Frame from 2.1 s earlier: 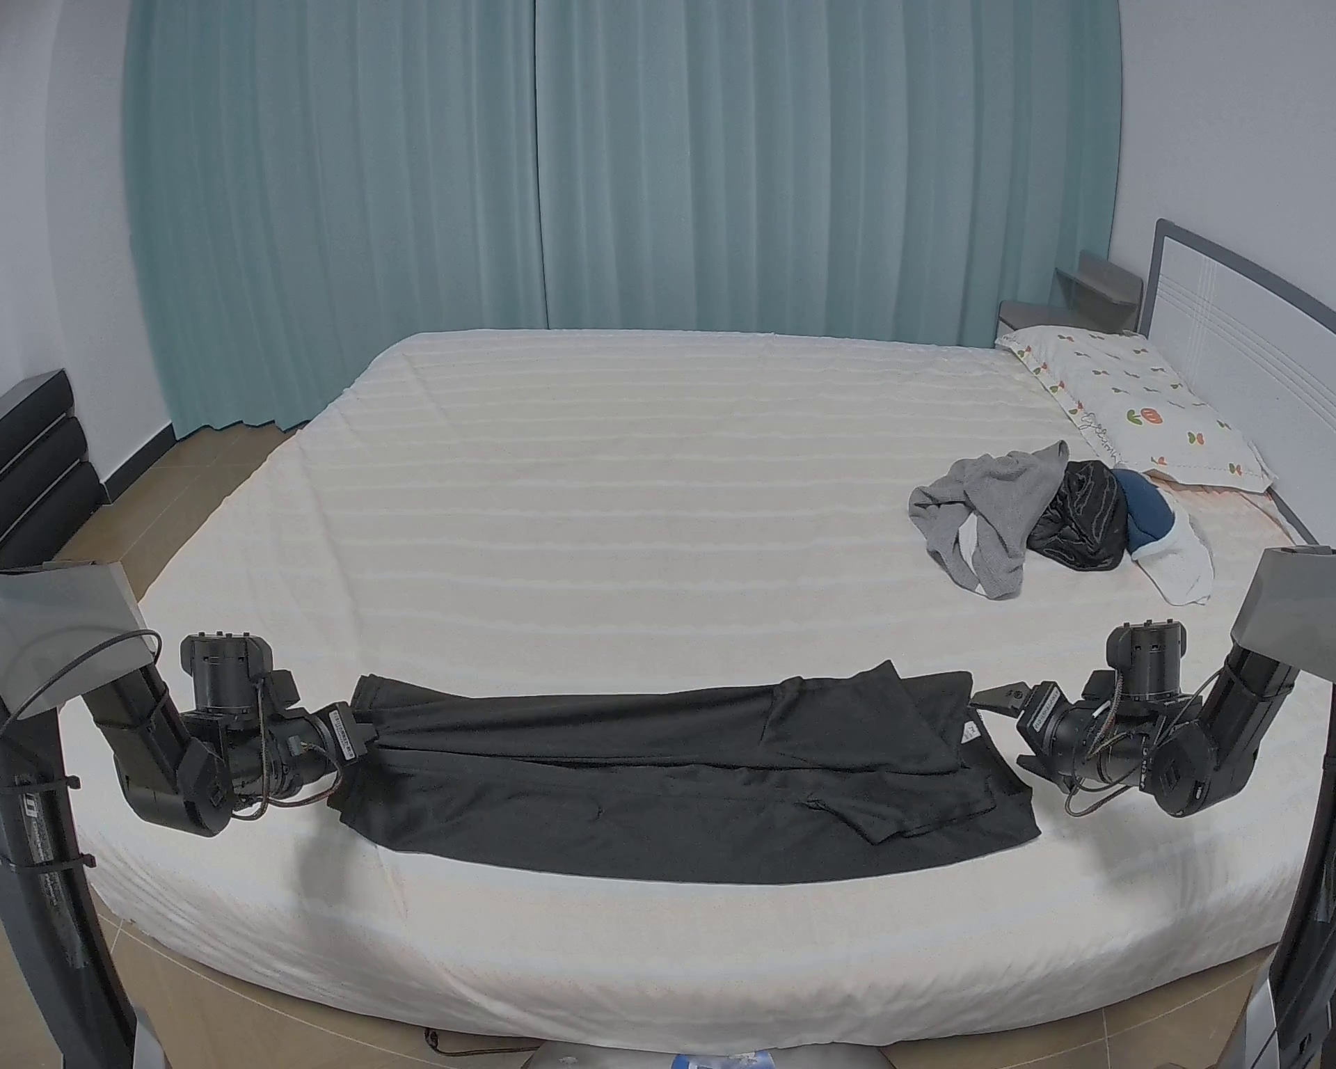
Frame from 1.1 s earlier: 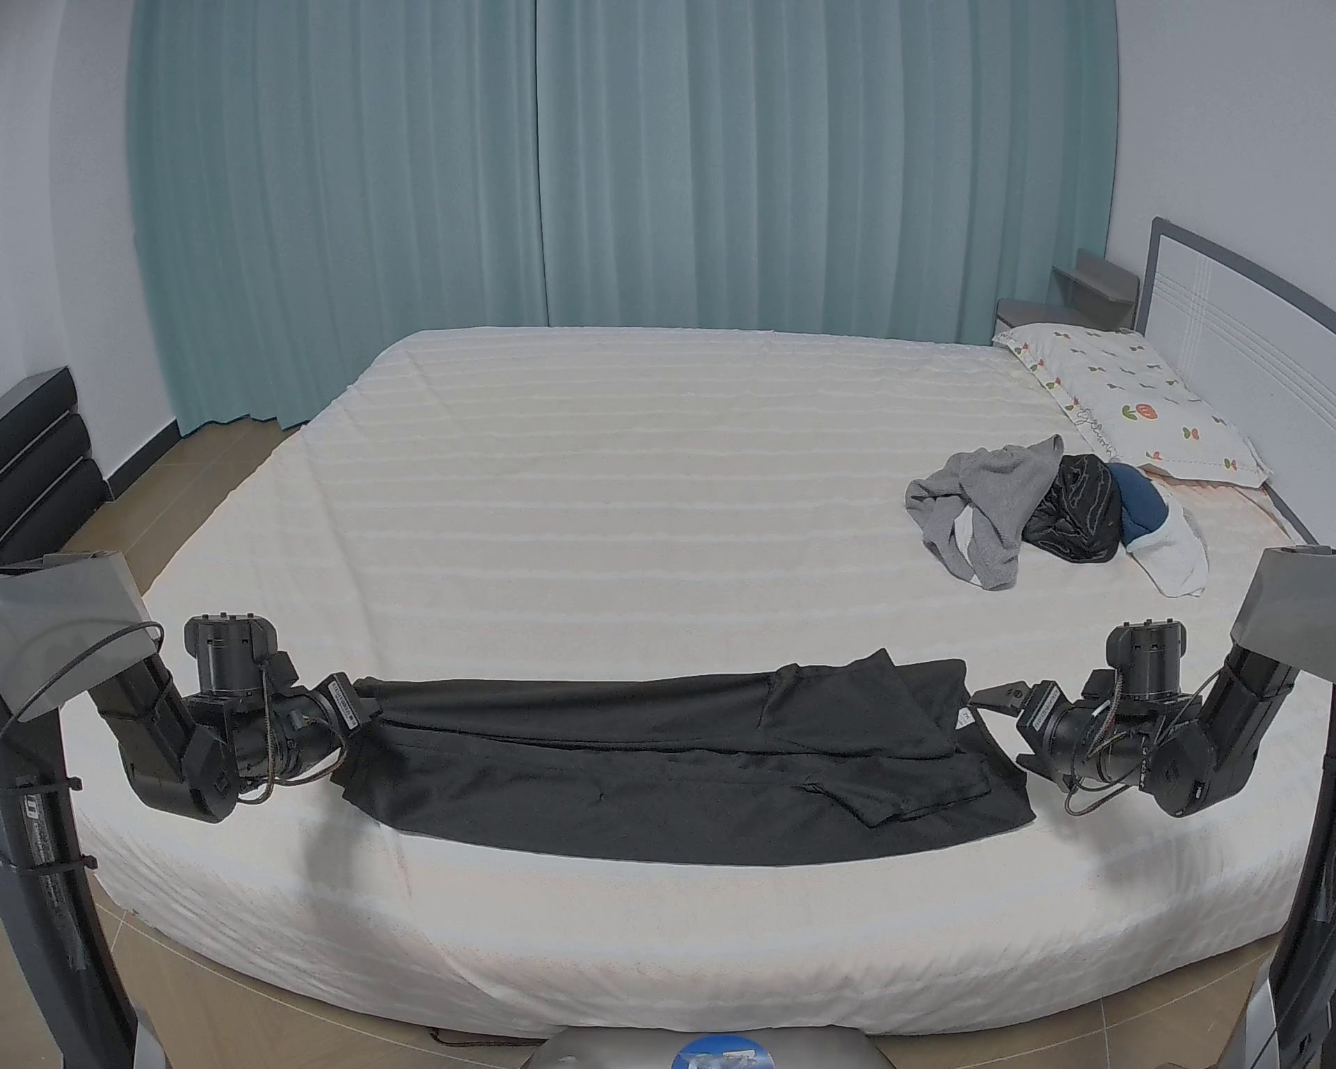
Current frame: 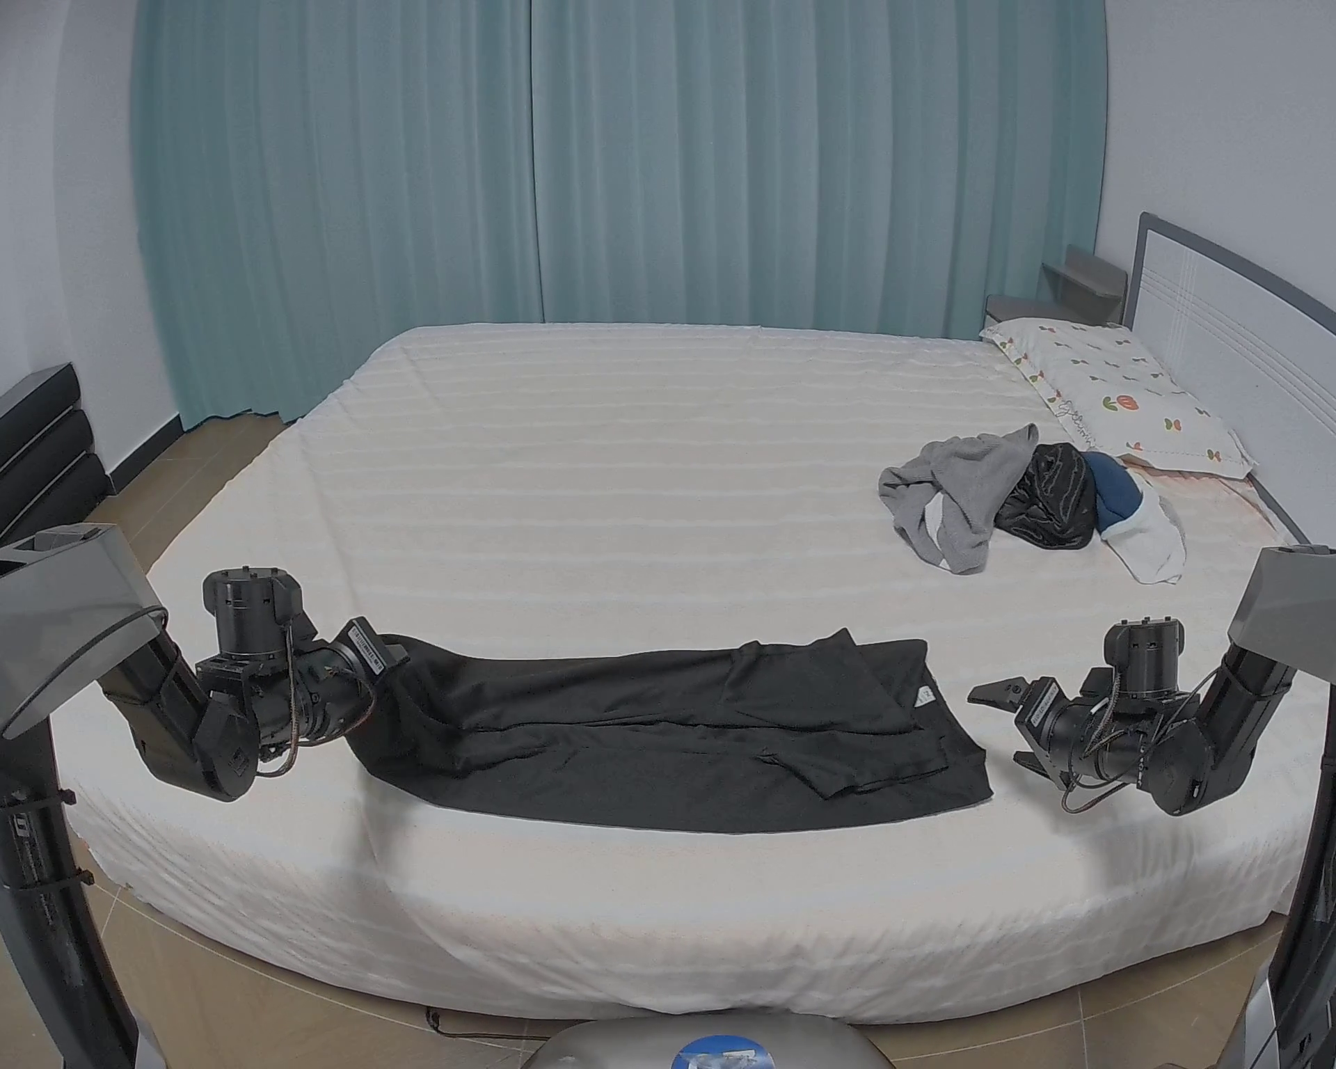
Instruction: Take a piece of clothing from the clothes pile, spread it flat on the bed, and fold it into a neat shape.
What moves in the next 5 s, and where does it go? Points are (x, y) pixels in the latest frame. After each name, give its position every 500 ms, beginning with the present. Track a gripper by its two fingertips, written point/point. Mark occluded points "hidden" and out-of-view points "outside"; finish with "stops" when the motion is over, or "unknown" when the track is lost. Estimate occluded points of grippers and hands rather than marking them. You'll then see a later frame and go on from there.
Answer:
black T-shirt: (668, 735) (635, 738) (592, 742) (558, 751) (547, 754) (547, 754) (554, 753) (595, 755) (666, 762) (737, 769) (775, 777)
robot's left gripper: (399, 662)/(404, 657) (471, 653)/(477, 648) (567, 640)/(574, 636) (626, 659)/(634, 655) (594, 698)/(682, 655) (541, 652)/(620, 589) (496, 683)/(557, 604) (446, 701)/(481, 612) (437, 715)/(470, 629) (438, 720)/(473, 636) (438, 727)/(474, 645)
robot's right gripper: (976, 693)/(1019, 752) (976, 692)/(1018, 752) (973, 694)/(1015, 753) (968, 697)/(1011, 756) (966, 700)/(1009, 759) (963, 704)/(1007, 762) (946, 706)/(993, 763) (895, 707)/(948, 760) (850, 713)/(911, 762) (812, 694)/(881, 743) (791, 695)/(865, 738)

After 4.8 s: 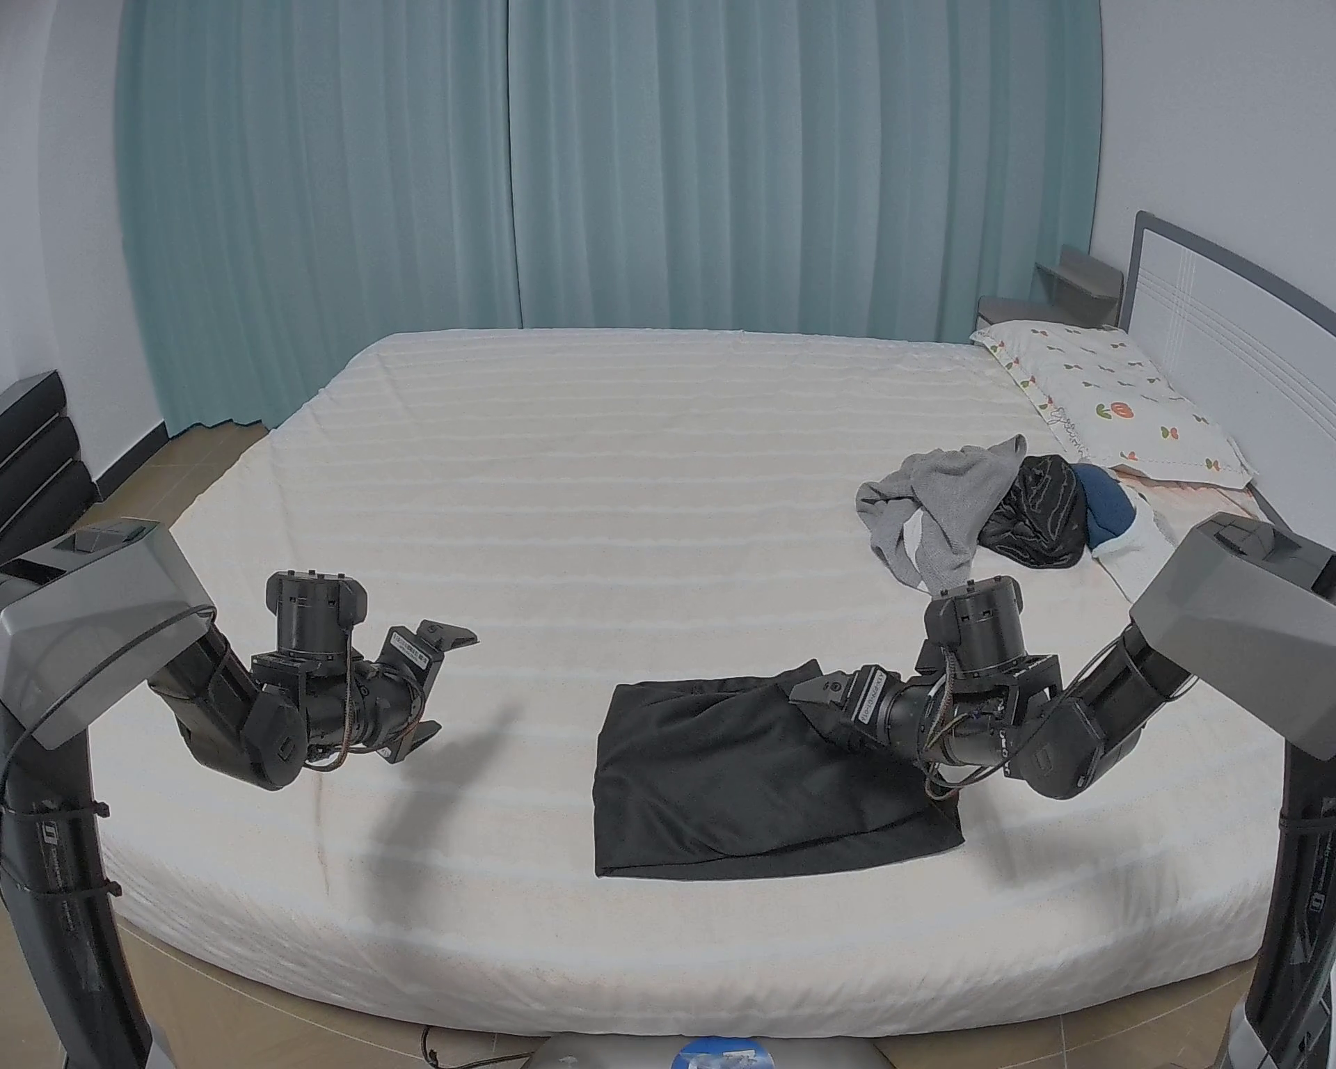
robot's right gripper: (798, 691)/(870, 737) (804, 647)/(872, 695) (868, 637)/(923, 692) (885, 689)/(939, 737) (889, 734)/(944, 768) (927, 770)/(932, 772) (953, 780)/(956, 781) (964, 792)/(967, 793) (944, 805)/(986, 815) (919, 687)/(970, 719) (873, 652)/(923, 689)

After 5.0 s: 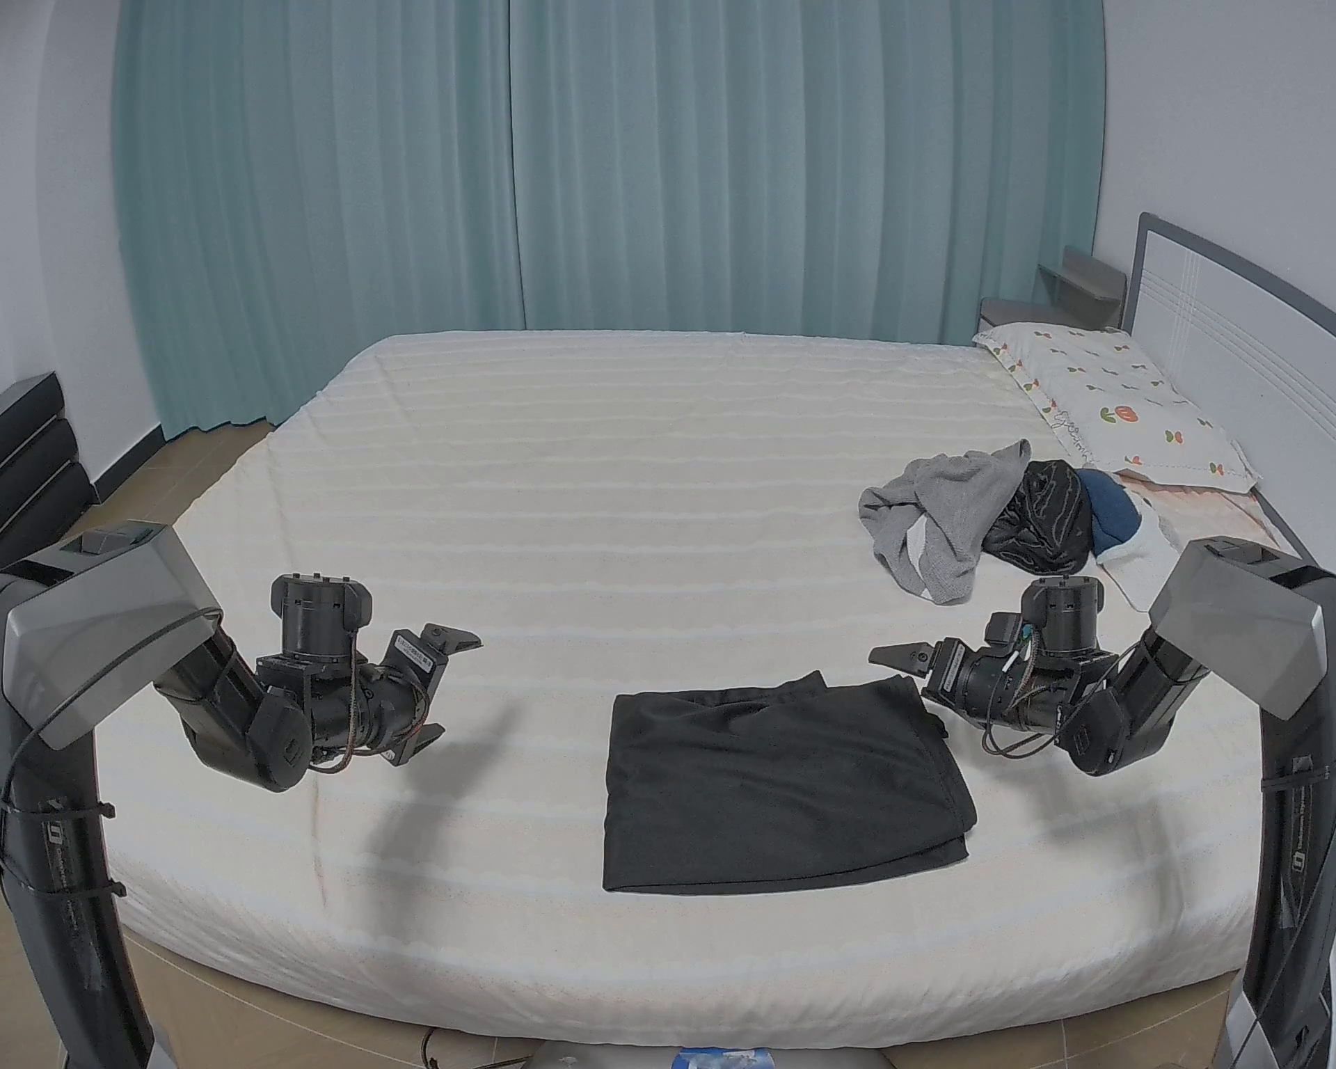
black T-shirt: (785, 787) (785, 786) (785, 785) (785, 785) (785, 785) (785, 786) (787, 788) (790, 789) (773, 791) (746, 795) (733, 798)
robot's left gripper: (441, 729)/(477, 646) (441, 729)/(477, 646) (441, 727)/(477, 645) (441, 728)/(477, 646) (442, 728)/(478, 645) (442, 728)/(478, 646) (442, 727)/(478, 645) (442, 727)/(477, 645) (447, 733)/(484, 651) (467, 746)/(516, 671) (519, 733)/(580, 667)
robot's right gripper: (873, 652)/(923, 689) (893, 678)/(898, 681) (918, 669)/(921, 671) (919, 672)/(932, 683) (922, 639)/(967, 689) (921, 748)/(975, 784) (962, 817)/(965, 818) (973, 822)/(978, 823) (942, 747)/(998, 782) (895, 673)/(946, 721) (848, 676)/(901, 720)

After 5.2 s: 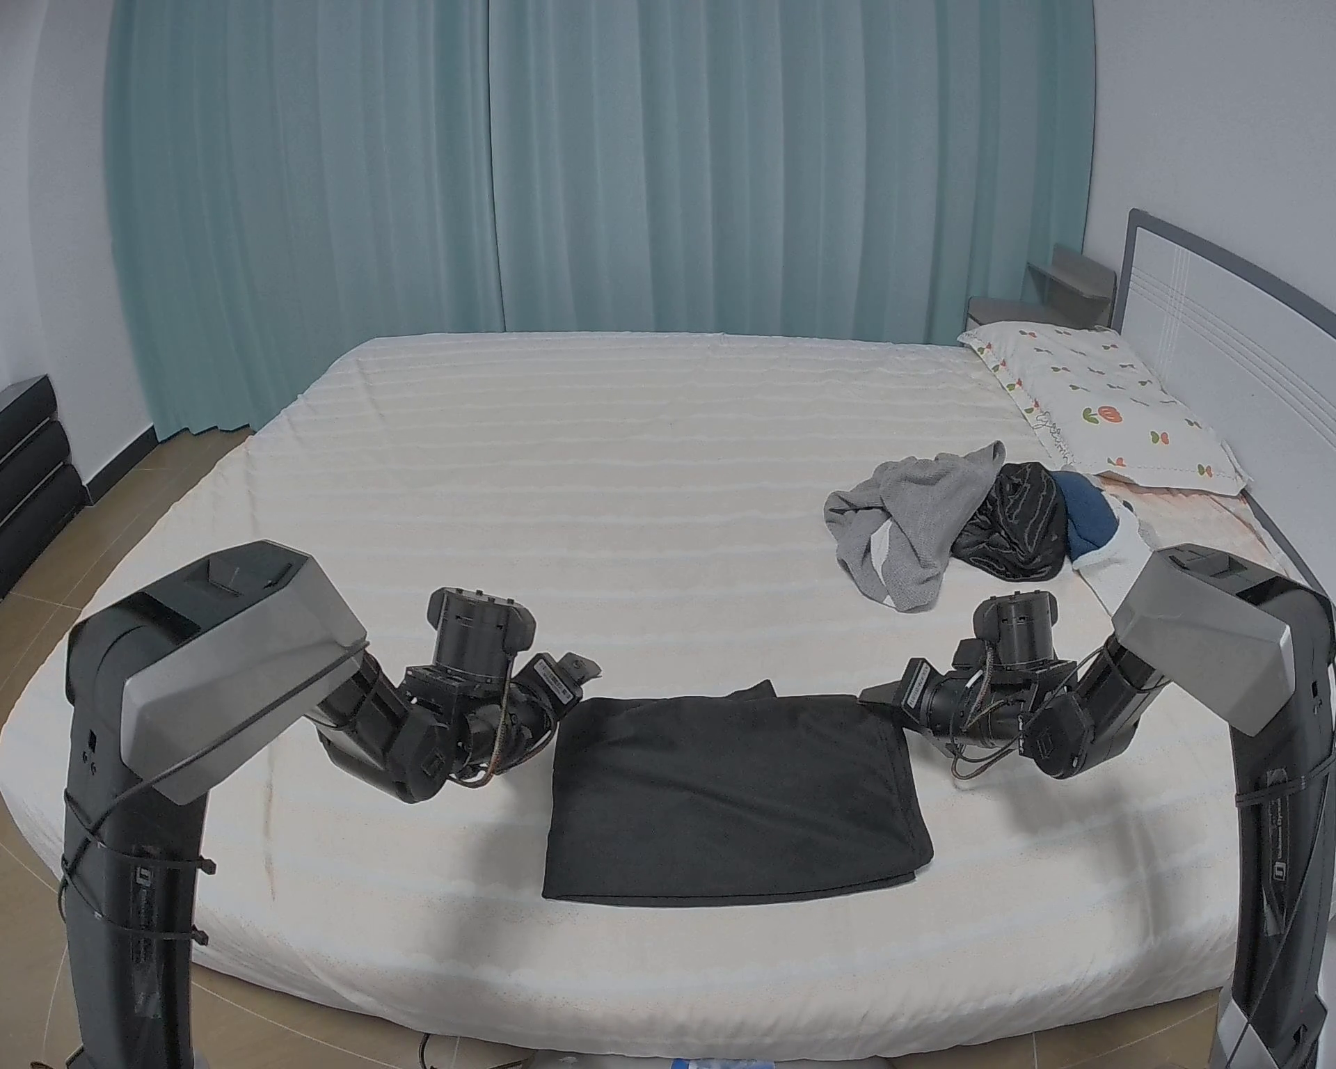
black T-shirt: (733, 798) (731, 797) (730, 796) (729, 795) (729, 795) (731, 795) (731, 795) (730, 778) (729, 747) stops
robot's left gripper: (530, 736)/(594, 674) (560, 713)/(564, 709) (548, 709)/(552, 706) (518, 741)/(579, 679) (487, 753)/(547, 685) (479, 747)/(537, 677) (480, 747)/(538, 677) (484, 750)/(543, 680) (516, 741)/(583, 687) (547, 750)/(619, 707) (583, 735)/(588, 732)
robot's right gripper: (862, 693)/(884, 711) (873, 694)/(876, 696) (877, 692)/(880, 694) (867, 676)/(920, 723) (869, 780)/(928, 820) (907, 834)/(911, 836) (906, 832)/(921, 841) (920, 752)/(970, 806) (915, 748)/(964, 803) stops

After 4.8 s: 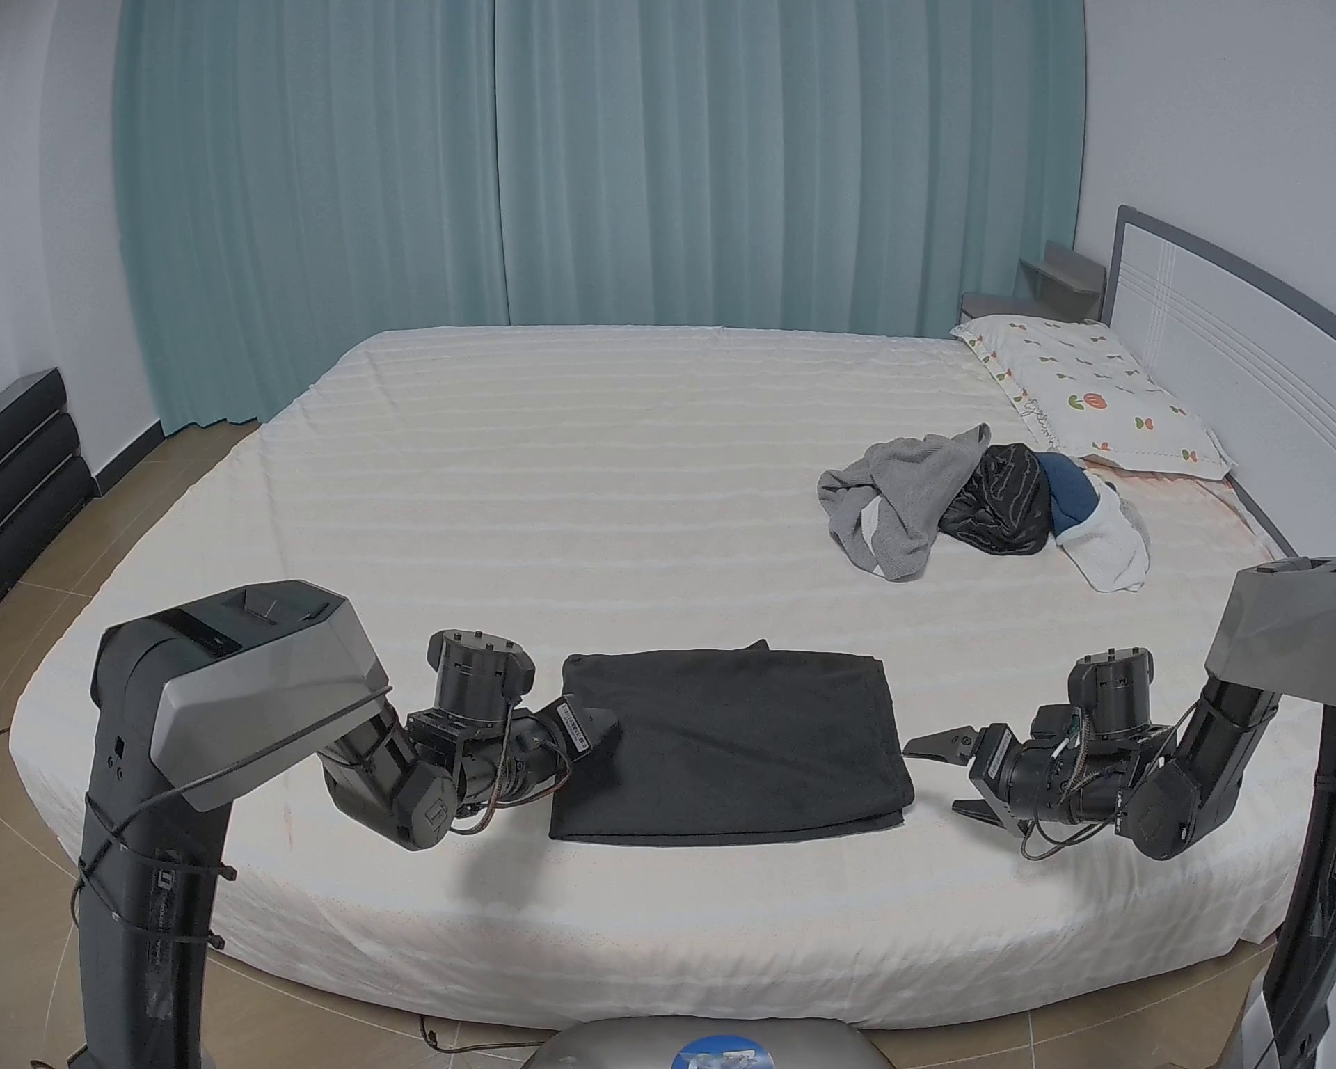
black T-shirt: (729, 747) (726, 747) (723, 746) (717, 746) (708, 748) (701, 751) (701, 756) (701, 762) stops
robot's left gripper: (567, 747)/(610, 721) (576, 735)/(581, 732) (568, 729)/(573, 726) (559, 721)/(563, 717) (546, 725)/(551, 721) (529, 723)/(534, 719) (518, 727)/(523, 723) (520, 736)/(525, 732) (531, 758)/(540, 751) (495, 778)/(565, 724) (473, 767)/(542, 707)

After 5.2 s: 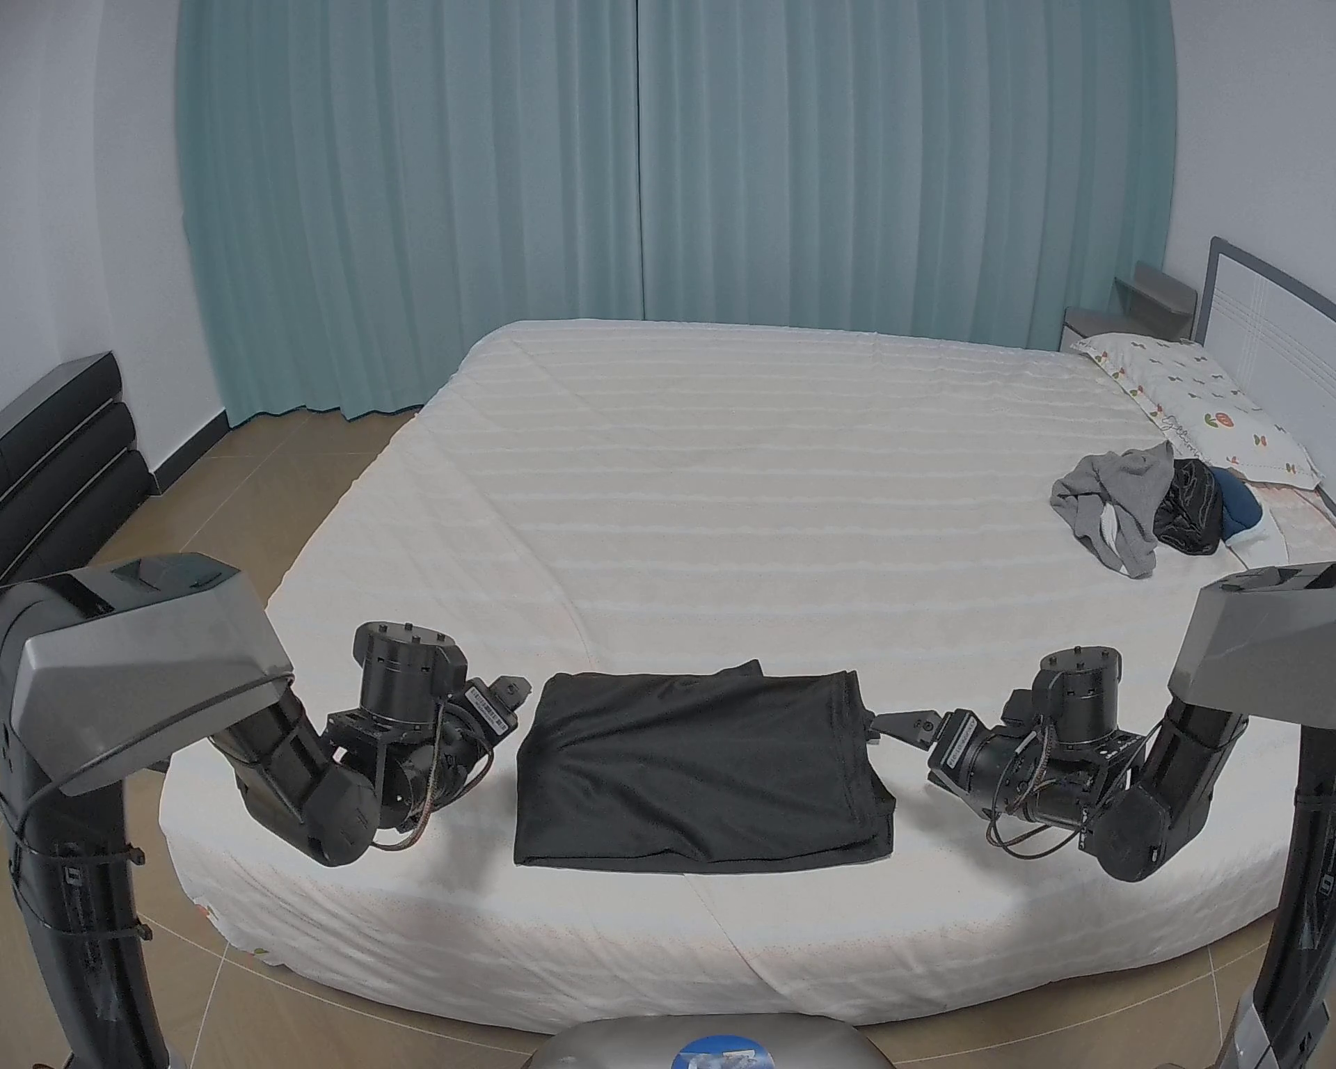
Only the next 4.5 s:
robot's left gripper: (453, 752)/(522, 690) (371, 657)/(449, 583) (131, 597)/(217, 528) outside/(45, 626) outside outside outside/(4, 827) (11, 872)/(90, 889) (29, 882)/(114, 908) (48, 884)/(142, 927)
robot's right gripper: (880, 719)/(933, 771) (951, 628)/(1015, 669) (1169, 646)/(1221, 652) (1238, 830)/(1290, 800) (1302, 852)/outside (1327, 863)/outside (1296, 861)/outside (1242, 912)/(1316, 862) stops

